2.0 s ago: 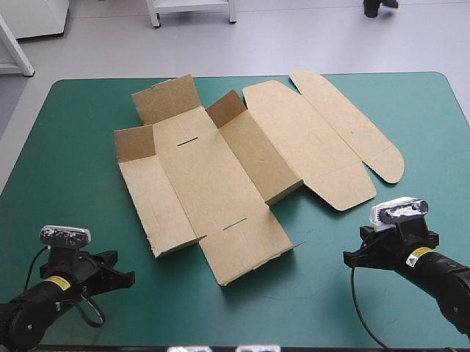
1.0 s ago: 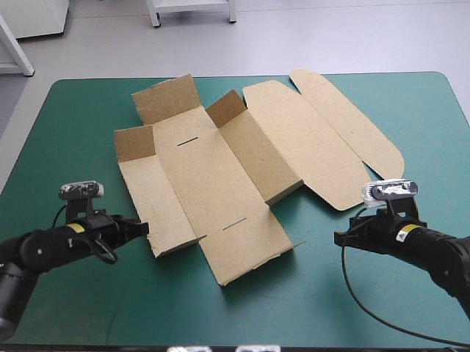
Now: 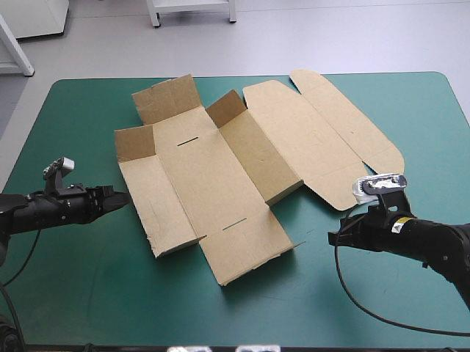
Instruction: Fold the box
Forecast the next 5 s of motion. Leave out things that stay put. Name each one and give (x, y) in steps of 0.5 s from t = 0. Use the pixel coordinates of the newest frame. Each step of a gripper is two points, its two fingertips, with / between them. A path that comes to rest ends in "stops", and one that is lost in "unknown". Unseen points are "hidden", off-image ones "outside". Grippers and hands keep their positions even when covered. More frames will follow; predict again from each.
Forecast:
brown cardboard box: (251, 164) (251, 164) (251, 164) (254, 163) (256, 162) (246, 176) (246, 185) (229, 206) (229, 225) (235, 228) (229, 233)
left gripper: (129, 197)/(124, 204) (146, 209)/(132, 223) (149, 204)/(138, 219) (157, 200)/(149, 210) (166, 197)/(161, 201) (149, 192)/(146, 194) (141, 172)/(138, 173) (133, 140)/(131, 139) (165, 137)/(163, 134) (184, 134)/(182, 130) (187, 147)/(185, 142)
right gripper: (330, 238)/(343, 223) (329, 238)/(342, 223) (329, 238)/(342, 223) (329, 239)/(342, 224) (329, 240)/(342, 225) (330, 240)/(343, 226) (329, 239)/(343, 226) (326, 233)/(342, 222) (325, 221)/(340, 210) (325, 220)/(340, 208) (326, 215)/(342, 203)

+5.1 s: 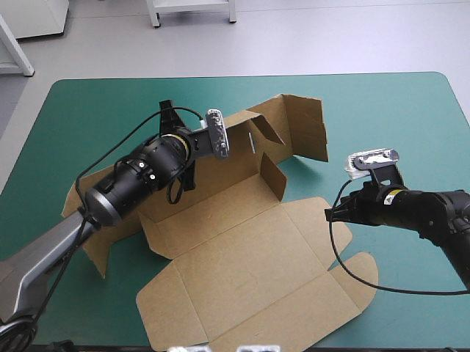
brown cardboard box: (227, 234) (229, 235) (229, 236) (219, 241) (222, 237) (223, 235) (223, 234) (223, 234) (222, 235) stops
left gripper: (188, 150)/(186, 144) (197, 155)/(195, 149) (206, 151)/(203, 145) (194, 159)/(192, 153) (197, 149)/(196, 143) (199, 143)/(198, 137) stops
right gripper: (327, 214)/(342, 202) (321, 193)/(338, 182) (314, 169)/(333, 158) (311, 159)/(331, 149) (299, 123)/(320, 117) (288, 99)/(310, 98) (278, 90)/(299, 93) (278, 95)/(293, 98) (284, 115)/(292, 115) (285, 135)/(290, 132) (287, 155)/(289, 149)

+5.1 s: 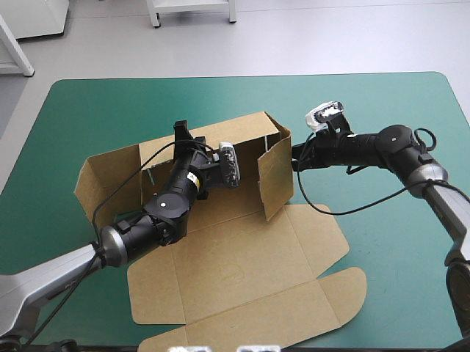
brown cardboard box: (220, 238) (220, 238) (220, 238) (220, 237) (221, 236) (223, 237) (225, 237) (239, 242) (248, 241) (256, 240) (257, 243)
left gripper: (199, 144)/(198, 138) (199, 144)/(198, 138) (199, 144)/(198, 138) (199, 144)/(198, 138) (202, 142)/(204, 145) (207, 138)/(212, 156) (211, 134)/(221, 167) (216, 151)/(233, 187) (175, 150)/(205, 176) (127, 123)/(150, 132) (112, 118)/(133, 126)
right gripper: (287, 158)/(289, 152) (284, 168)/(283, 160) (272, 169)/(272, 166) (262, 170)/(263, 167) (260, 170)/(262, 162) (262, 170)/(265, 155) (264, 170)/(269, 148) (266, 169)/(271, 148) (277, 162)/(289, 146) (294, 151)/(307, 140) (291, 146)/(299, 132)

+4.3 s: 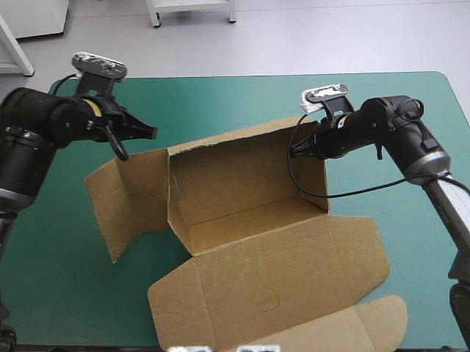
brown cardboard box: (256, 239) (257, 242) (257, 245) (257, 247) (257, 247) (257, 247) (257, 247) (272, 227) (294, 172) (285, 140) (235, 168)
left gripper: (131, 124)/(155, 133) (116, 120)/(138, 127) (101, 115)/(121, 121) (91, 112)/(110, 118) (91, 113)/(110, 118) (92, 113)/(110, 119) (92, 114)/(110, 119) (94, 115)/(111, 121) (112, 116)/(116, 126) (145, 131)/(143, 135) (151, 127)/(150, 132)
right gripper: (295, 153)/(310, 142) (292, 147)/(302, 134) (289, 142)/(294, 126) (286, 143)/(291, 127) (286, 157)/(298, 146) (286, 172)/(304, 164) (293, 176)/(304, 172) (310, 154)/(317, 151) (360, 116)/(365, 113) (375, 89)/(379, 85) (330, 99)/(335, 95)

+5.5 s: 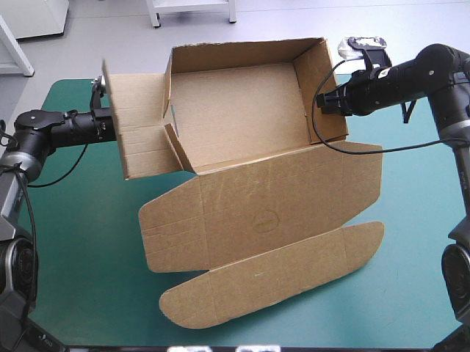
brown cardboard box: (253, 175) (265, 180) (269, 180) (270, 180) (271, 181) (272, 181) (271, 183) (266, 187) (260, 192) (252, 200) (244, 209)
left gripper: (162, 120)/(161, 124) (178, 116)/(177, 120) (178, 115)/(177, 119) (180, 113)/(179, 117) (181, 112)/(181, 117) (188, 112)/(188, 116) (196, 115)/(195, 119) (198, 119)/(197, 123) (198, 126)/(197, 131) (187, 133)/(186, 137) (177, 140)/(175, 142)
right gripper: (323, 109)/(328, 106) (326, 113)/(331, 110) (326, 114)/(331, 111) (327, 114)/(332, 111) (328, 114)/(333, 111) (328, 114)/(333, 111) (327, 116)/(332, 113) (321, 119)/(326, 117) (311, 123)/(317, 121) (303, 132)/(308, 130) (294, 141)/(300, 140)

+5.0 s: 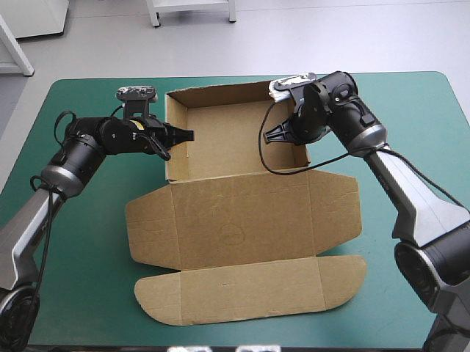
brown cardboard box: (244, 208) (239, 215) (236, 228) (234, 231) (238, 230) (246, 227) (253, 223) (250, 219) stops
left gripper: (177, 139)/(175, 142) (177, 144)/(172, 145) (176, 156)/(170, 156) (177, 159)/(171, 160) (181, 160)/(172, 160) (192, 160)/(171, 158) (200, 160)/(170, 156) (194, 157)/(165, 150) (194, 159)/(172, 151) (173, 213)/(166, 190) (159, 252)/(154, 225)
right gripper: (295, 141)/(300, 139) (291, 148)/(296, 146) (283, 158)/(289, 157) (282, 162)/(288, 161) (281, 160)/(291, 157) (275, 156)/(296, 150) (270, 152)/(301, 144) (272, 148)/(301, 140) (275, 143)/(303, 135) (277, 136)/(304, 128) (275, 137)/(303, 129)

